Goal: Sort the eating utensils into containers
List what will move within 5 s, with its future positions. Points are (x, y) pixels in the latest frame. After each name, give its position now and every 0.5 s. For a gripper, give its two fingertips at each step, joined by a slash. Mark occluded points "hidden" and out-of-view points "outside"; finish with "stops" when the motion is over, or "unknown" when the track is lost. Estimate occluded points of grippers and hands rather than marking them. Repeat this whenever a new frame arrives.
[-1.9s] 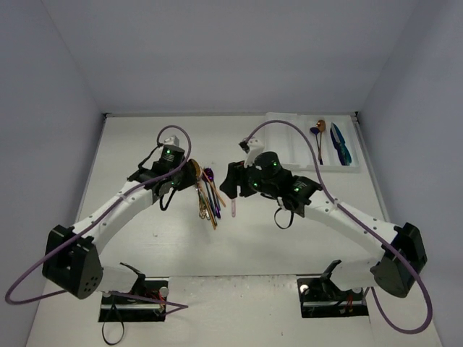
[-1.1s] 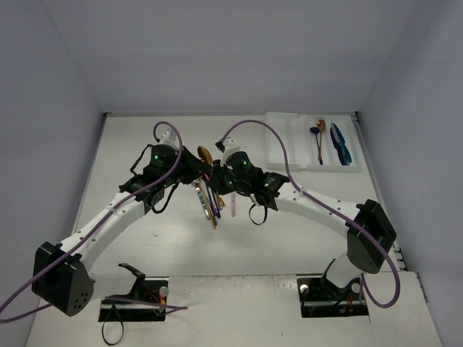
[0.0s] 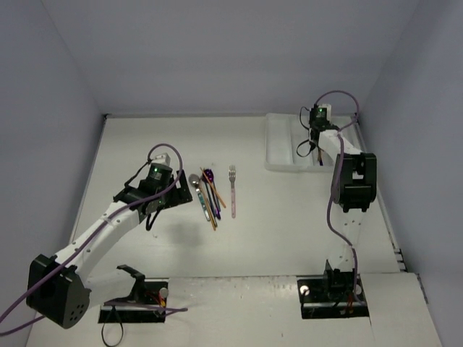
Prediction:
silver spoon with teal handle: (200, 195) (200, 195) (200, 195) (200, 195) (200, 195) (200, 194) (183, 188) (189, 173) (205, 156) (214, 158) (249, 145)
orange chopstick: (207, 207) (207, 207) (207, 207) (207, 207) (208, 207) (204, 209) (181, 216) (165, 220) (155, 222) (151, 223) (151, 223)
robot's left gripper: (169, 201)/(191, 195) (170, 203)/(191, 197) (181, 205)/(191, 202) (189, 200)/(199, 196) (193, 198)/(203, 194) (198, 195)/(203, 192) (180, 190)/(184, 190) (185, 175)/(188, 174) (207, 152)/(210, 151) (214, 160)/(217, 159) (200, 165)/(217, 158)
robot's right gripper: (320, 143)/(321, 143) (316, 141)/(326, 140) (304, 129)/(318, 129) (301, 156)/(314, 157) (299, 159)/(313, 160) (298, 161)/(312, 162) (274, 166)/(288, 164) (247, 170)/(261, 166) (216, 180)/(231, 174) (216, 173)/(219, 172) (230, 164)/(232, 163)

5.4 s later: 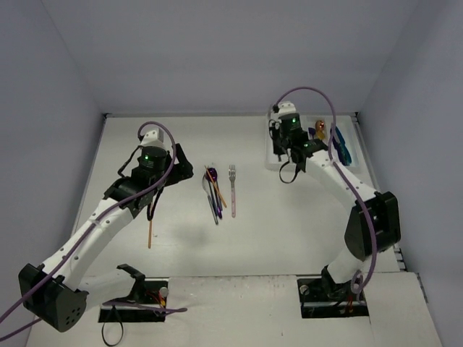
silver spoon with teal handle: (277, 134) (317, 131) (317, 136) stops
orange chopstick: (216, 187) (216, 187) (216, 187) (216, 187) (216, 187) (217, 187) (220, 187) (224, 187) stops
purple spoon: (216, 191) (216, 191) (216, 191) (216, 191) (216, 191) (216, 191) (217, 191) (218, 189) (218, 189) (216, 196) (217, 201)
robot's left gripper: (169, 173)/(191, 166) (155, 202)/(178, 197) (158, 204)/(181, 200) (164, 202)/(185, 198) (160, 202)/(181, 197) (156, 205)/(178, 201) stops
robot's right gripper: (276, 144)/(279, 143) (323, 142)/(325, 142) (316, 144)/(324, 143) (262, 131)/(269, 130) (219, 186)/(223, 185) (214, 195)/(219, 194) (216, 194)/(218, 193) (220, 192)/(222, 192) (213, 192)/(215, 191) (216, 202)/(218, 202) (222, 205)/(227, 203)

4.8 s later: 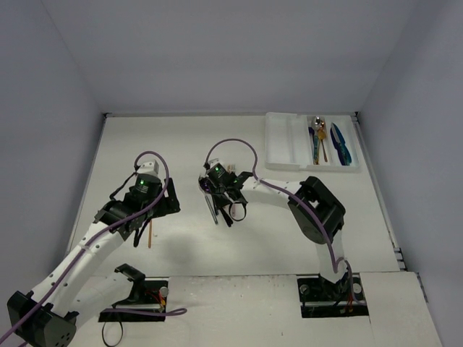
purple spoon: (215, 200) (218, 201) (219, 201) (219, 201) (218, 202) (218, 204) (219, 203) (234, 174) (311, 137) (318, 138) (318, 137)
robot's left gripper: (156, 207)/(177, 203) (156, 207)/(178, 203) (156, 207)/(178, 203) (157, 207)/(178, 203) (157, 208)/(179, 204) (157, 208)/(179, 204) (158, 210)/(179, 206) (158, 210)/(179, 206) (155, 210)/(177, 206) (155, 215)/(177, 211) (148, 210)/(168, 207)
robot's right gripper: (216, 204)/(220, 203) (224, 203)/(230, 201) (213, 190)/(216, 188) (215, 198)/(218, 196) (214, 201)/(217, 199) (215, 204)/(217, 202) (216, 203)/(217, 202) (228, 171)/(230, 170) (321, 123)/(323, 123) (318, 129)/(323, 129) (322, 123)/(331, 124)

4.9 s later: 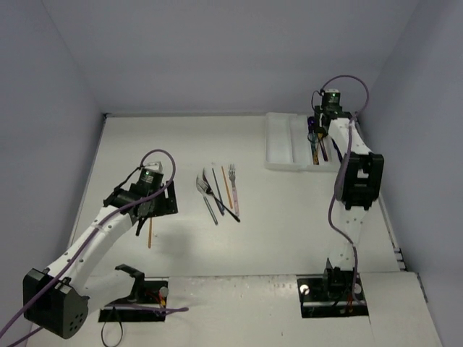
orange chopstick: (151, 223) (151, 223) (152, 223) (158, 220) (192, 178) (214, 162) (216, 162) (227, 156) (268, 142) (302, 137) (300, 140)
robot's left gripper: (151, 211)/(173, 208) (147, 210)/(165, 207) (147, 217)/(156, 215) (156, 214)/(158, 214) (194, 167)/(196, 166) (210, 157)/(212, 156) (212, 156)/(214, 155) (212, 157)/(215, 155) (178, 177)/(197, 170) (162, 204)/(183, 199) (161, 205)/(182, 201)
robot's right gripper: (319, 130)/(327, 130) (308, 135)/(318, 136) (305, 151)/(315, 152) (293, 154)/(304, 154) (224, 179)/(237, 173) (210, 180)/(221, 175) (216, 176)/(223, 173) (220, 174)/(222, 173) (278, 150)/(280, 150) (301, 144)/(304, 144) (279, 136)/(288, 136)

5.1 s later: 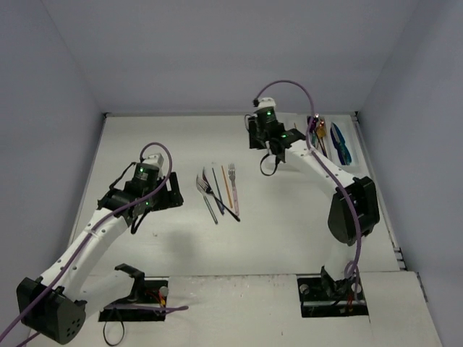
orange chopstick: (227, 187) (227, 187) (227, 183) (239, 162) (295, 130) (298, 142) hidden (298, 142) stops
dark blue chopstick: (218, 191) (218, 191) (218, 191) (218, 191) (218, 191) (218, 191) (218, 191) (218, 191) (224, 178) (231, 163) (295, 130)
robot's left gripper: (160, 203)/(181, 199) (159, 203)/(180, 200) (157, 205)/(179, 202) (157, 205)/(179, 202) (156, 205)/(178, 202) (156, 206)/(178, 203) (155, 206)/(177, 203) (153, 207)/(175, 204) (152, 208)/(174, 205) stops
robot's right gripper: (252, 142)/(261, 141) (225, 189)/(232, 188) (224, 188)/(228, 187) (231, 160)/(233, 159) (302, 124)/(304, 124) (295, 138)/(302, 137) (250, 142)/(259, 141) (221, 188)/(228, 186) (216, 190)/(219, 189) (237, 166)/(239, 166) (302, 124)/(304, 124)

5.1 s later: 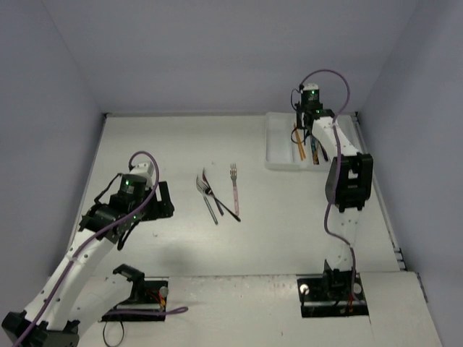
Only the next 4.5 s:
dark blue chopstick: (304, 126) (293, 136) stops
fork with pink handle: (235, 189) (235, 189) (235, 189) (236, 186) (245, 166) (264, 148) (276, 142) hidden (276, 142) (276, 142)
robot's right gripper: (301, 125)/(303, 125) (293, 134)/(301, 133) (245, 167)/(256, 165) (233, 189)/(241, 188) (239, 168)/(242, 168) (284, 125)/(287, 126) (273, 140)/(282, 139) (242, 169)/(250, 164) (235, 199)/(242, 193) (229, 213)/(235, 206)

